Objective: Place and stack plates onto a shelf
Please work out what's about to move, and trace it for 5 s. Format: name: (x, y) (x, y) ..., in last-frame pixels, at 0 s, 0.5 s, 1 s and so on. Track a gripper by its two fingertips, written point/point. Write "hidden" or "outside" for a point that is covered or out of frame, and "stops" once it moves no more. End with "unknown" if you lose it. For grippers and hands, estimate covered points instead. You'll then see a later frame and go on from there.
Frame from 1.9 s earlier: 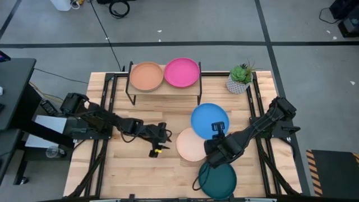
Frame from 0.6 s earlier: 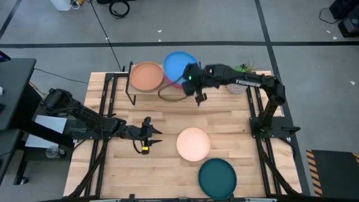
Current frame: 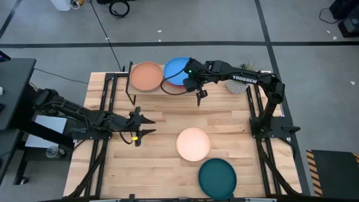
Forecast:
pale pink plate: (193, 144) (193, 144) (193, 144) (193, 144) (193, 144) (193, 144) (192, 144) (190, 140) (187, 136) (186, 133) (175, 123)
robot's left gripper: (156, 123)/(156, 130) (156, 117)/(157, 124) (156, 116)/(157, 123) (155, 120)/(156, 127) (165, 134)/(164, 141) (172, 148)/(170, 154) (179, 151)/(175, 157) (178, 150)/(177, 151) (179, 147)/(176, 151) (176, 146)/(176, 146) (169, 142)/(169, 142)
robot's right gripper: (190, 84)/(189, 82) (191, 80)/(190, 75) (196, 79)/(196, 75) (194, 89)/(194, 84) (196, 125)/(197, 120) (202, 136)/(202, 131) (203, 142)/(204, 137) (205, 144)/(206, 139) stops

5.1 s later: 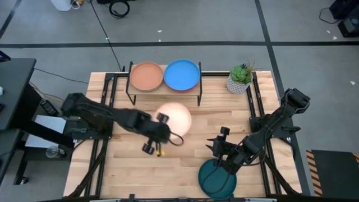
pale pink plate: (173, 120) (155, 86) (148, 72) stops
dark teal plate: (217, 178) (217, 178) (217, 178) (217, 178) (217, 178) (217, 178) (217, 178) (216, 178) (213, 175) (201, 139) (187, 94)
robot's left gripper: (166, 138)/(166, 138) (153, 93)/(153, 93) (149, 85)/(150, 86) (155, 86)/(156, 92) (167, 125)/(165, 133) (159, 138)/(157, 145) stops
robot's right gripper: (206, 144)/(207, 140) (206, 144)/(207, 140) (206, 144)/(207, 140) (206, 145)/(207, 141) (211, 154)/(211, 149) (212, 157)/(213, 152) (212, 161)/(213, 155) (215, 162)/(215, 158) (213, 158)/(213, 158) (203, 129)/(203, 129) (196, 81)/(196, 81)

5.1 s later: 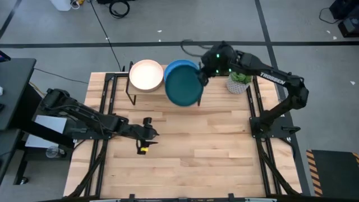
dark teal plate: (184, 85) (180, 71) (182, 73) stops
robot's left gripper: (160, 136)/(158, 143) (156, 134)/(156, 141) (155, 135)/(155, 142) (155, 135)/(154, 142) (156, 137)/(155, 144) (156, 136)/(155, 143) (155, 136)/(154, 143) (155, 136)/(154, 143) (155, 138)/(154, 145) (149, 129)/(149, 137) (146, 126)/(146, 133)
robot's right gripper: (195, 74)/(196, 74) (191, 62)/(191, 62) (194, 65)/(195, 64) (195, 67)/(198, 64) (190, 75)/(192, 71) (188, 76)/(190, 72) (186, 79)/(188, 75) (186, 76)/(189, 73) (197, 84)/(199, 80) (210, 95)/(212, 90) (216, 106)/(218, 102)

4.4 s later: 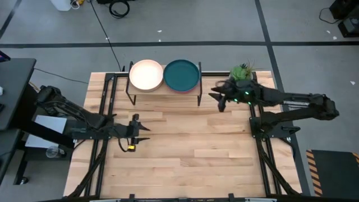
robot's left gripper: (152, 132)/(151, 139) (147, 126)/(146, 134) (143, 120)/(143, 124) stops
robot's right gripper: (208, 93)/(210, 89) (215, 105)/(216, 101) (220, 107)/(221, 103) stops

